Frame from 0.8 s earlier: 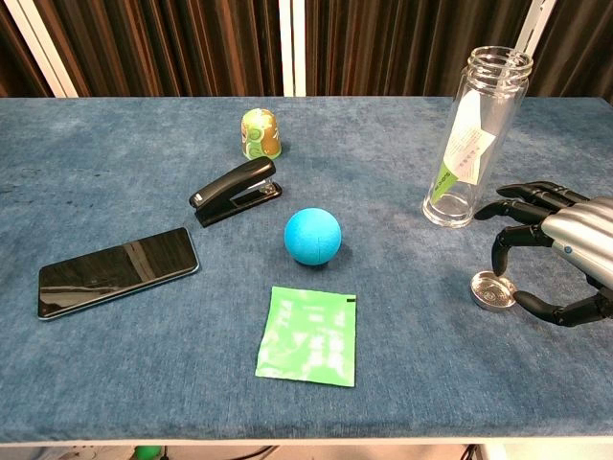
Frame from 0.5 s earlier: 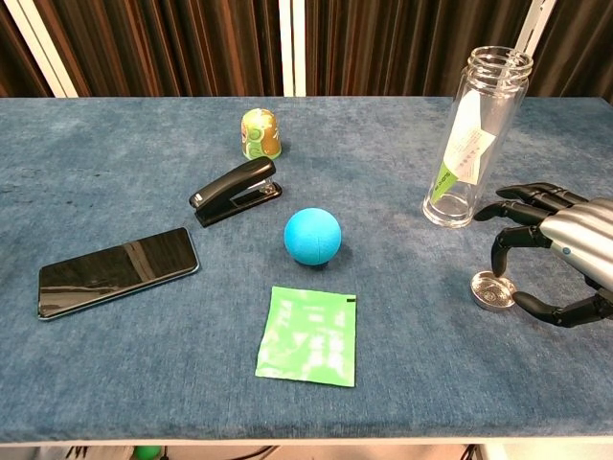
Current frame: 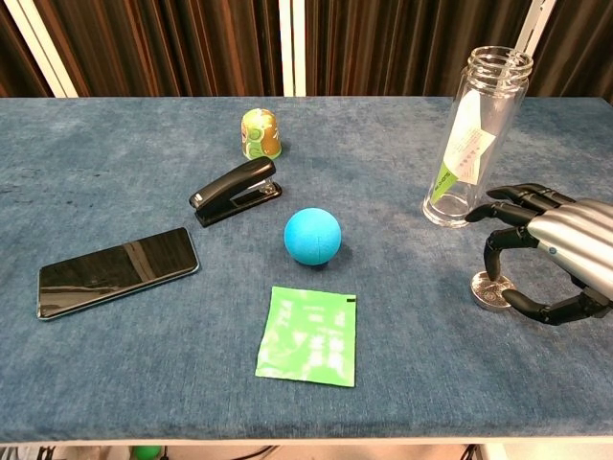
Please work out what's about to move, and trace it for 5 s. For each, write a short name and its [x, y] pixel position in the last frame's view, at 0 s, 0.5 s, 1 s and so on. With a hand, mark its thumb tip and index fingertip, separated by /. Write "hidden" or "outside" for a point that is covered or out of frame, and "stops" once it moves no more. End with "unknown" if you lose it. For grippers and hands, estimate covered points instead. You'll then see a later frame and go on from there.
round metal tea strainer: [493, 290] [493, 290] [504, 271] [529, 171] [547, 29] [522, 24] [506, 48] [501, 52] [498, 63] stops
black and silver five-fingered robot hand: [504, 294]/[493, 278] [499, 291]/[495, 281] [510, 270]/[507, 260] [539, 163]/[533, 150] [561, 14]/[549, 1] [532, 12]/[525, 8] [511, 34]/[511, 26] [503, 40]/[504, 33] [508, 46]/[510, 7] [546, 65]/[538, 0] [551, 91]/[528, 39]

